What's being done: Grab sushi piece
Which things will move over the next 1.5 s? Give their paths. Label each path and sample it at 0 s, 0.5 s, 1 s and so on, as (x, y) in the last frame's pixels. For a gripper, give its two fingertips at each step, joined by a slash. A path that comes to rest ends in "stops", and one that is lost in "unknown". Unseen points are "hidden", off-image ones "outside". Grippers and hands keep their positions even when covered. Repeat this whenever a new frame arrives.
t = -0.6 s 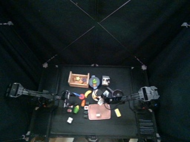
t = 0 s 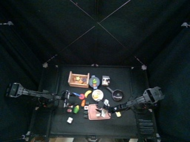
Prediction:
robot's right gripper: (96, 115)/(97, 109) (97, 120)/(98, 113) (97, 119)/(98, 113) (97, 117)/(98, 113)

